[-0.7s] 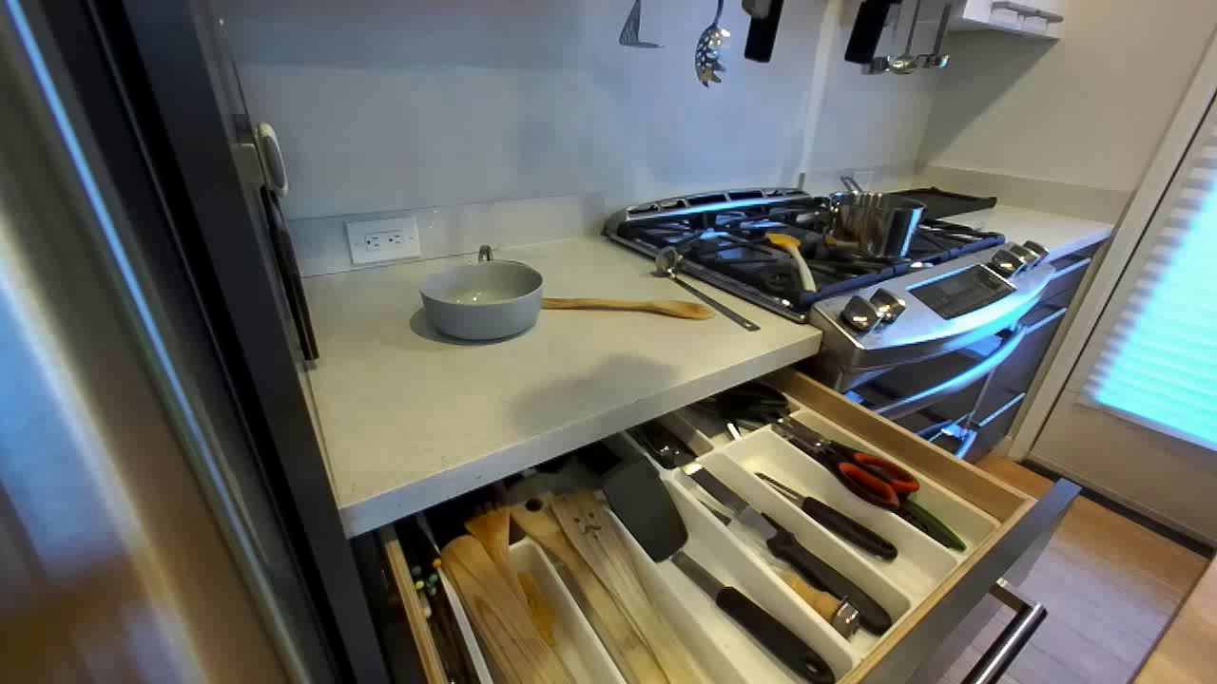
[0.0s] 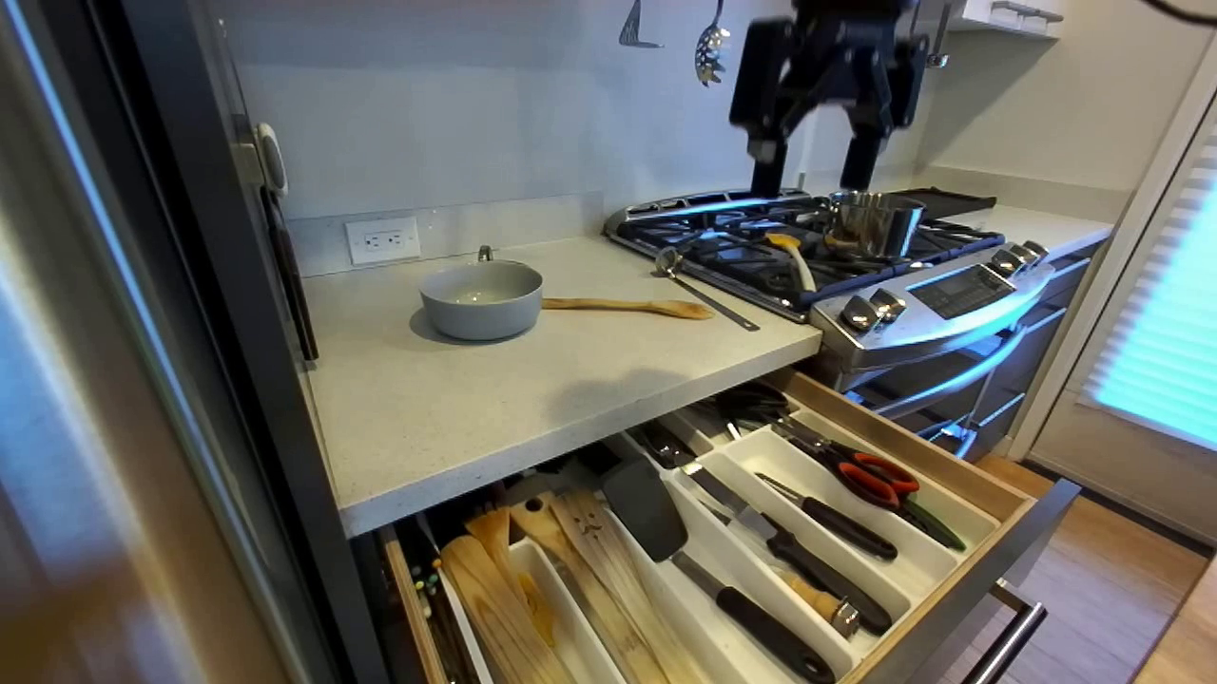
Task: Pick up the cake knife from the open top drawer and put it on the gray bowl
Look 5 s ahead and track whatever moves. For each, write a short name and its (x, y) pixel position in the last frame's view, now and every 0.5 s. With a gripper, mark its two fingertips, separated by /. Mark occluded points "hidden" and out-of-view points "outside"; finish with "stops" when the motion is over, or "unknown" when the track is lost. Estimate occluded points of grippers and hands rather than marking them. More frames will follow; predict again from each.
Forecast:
black-handled cake knife: (791, 549) (791, 549) (791, 549) (791, 549) (791, 549) (791, 549) (791, 549) (791, 549) (791, 549) (788, 539) (783, 523)
gripper: (850, 194)/(770, 203) (928, 438)/(860, 477) (888, 425)/(830, 467) (877, 464)/(827, 504) (877, 491)/(828, 531) (823, 518)/(796, 542) (814, 542)/(790, 561) (827, 539)/(804, 557) (820, 547)/(796, 568) (831, 561)/(810, 581) (826, 570)/(811, 584)

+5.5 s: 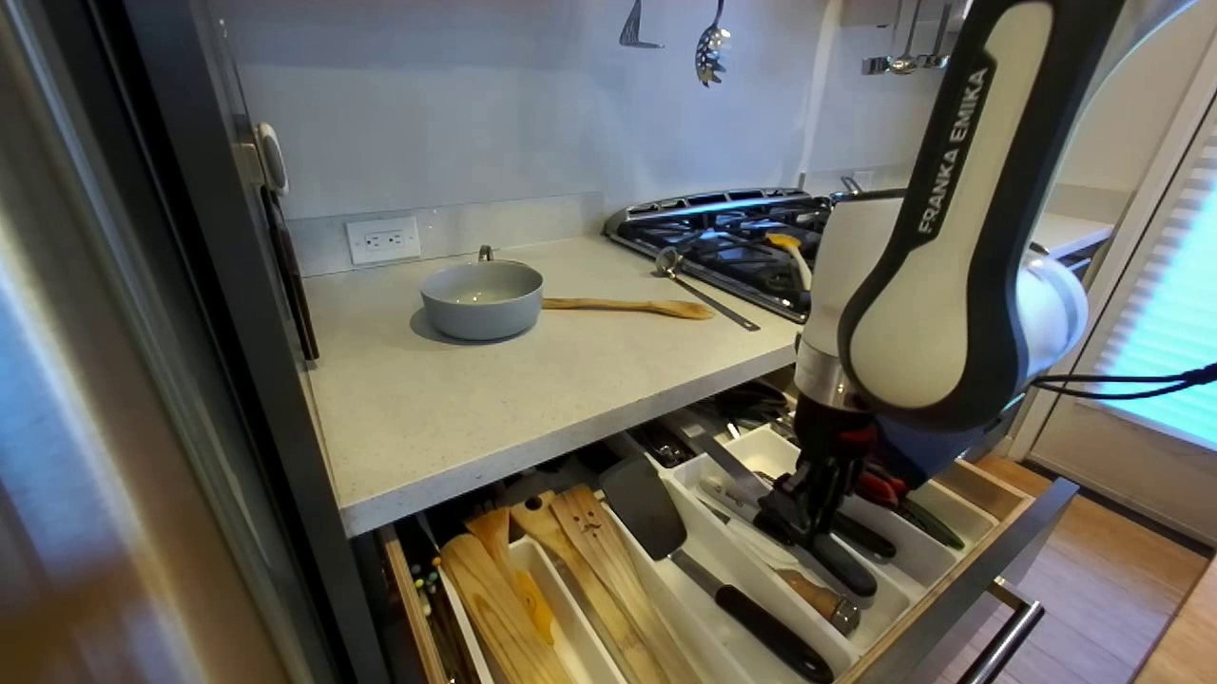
black-handled cake knife: (778, 505) (816, 508) (778, 405) (689, 274) (667, 218) (596, 188) (576, 196) (496, 227) (489, 265) (479, 281) (479, 281)
gripper: (816, 533)/(801, 545) (871, 536)/(859, 545) (813, 434)/(802, 435) (711, 312)/(696, 304) (679, 256)/(662, 244) (595, 209)/(578, 193) (573, 223)/(556, 208) (488, 255)/(471, 238) (488, 288)/(471, 275) (486, 283)/(449, 257) (542, 242)/(477, 219)

